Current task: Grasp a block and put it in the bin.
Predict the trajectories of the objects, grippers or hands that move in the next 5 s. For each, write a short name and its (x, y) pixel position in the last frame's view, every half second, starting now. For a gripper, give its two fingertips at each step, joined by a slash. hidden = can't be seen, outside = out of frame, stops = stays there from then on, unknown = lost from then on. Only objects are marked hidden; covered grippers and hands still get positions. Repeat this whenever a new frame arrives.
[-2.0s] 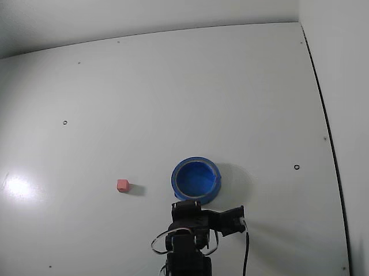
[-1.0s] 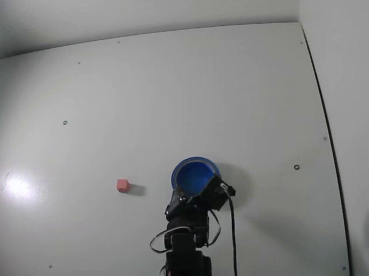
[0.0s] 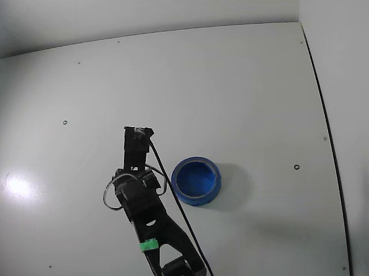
gripper: (136, 176)/(116, 170) (121, 172)/(102, 168) (126, 180)/(108, 176) (131, 187)/(113, 184) (130, 186)/(112, 182) (127, 180)/(111, 177) (135, 175)/(129, 173) (183, 149)/(177, 144) (192, 173)/(187, 168) (193, 173)/(186, 167) (192, 173)/(190, 171)

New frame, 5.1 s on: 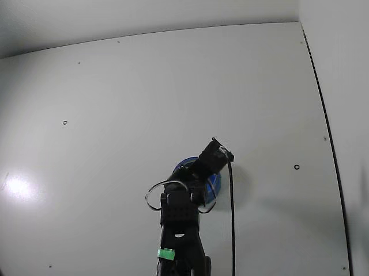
gripper: (192, 173)/(190, 171) (182, 152)/(182, 152) (196, 181)/(196, 181) (196, 211)/(196, 211) (195, 217)/(195, 217) stops

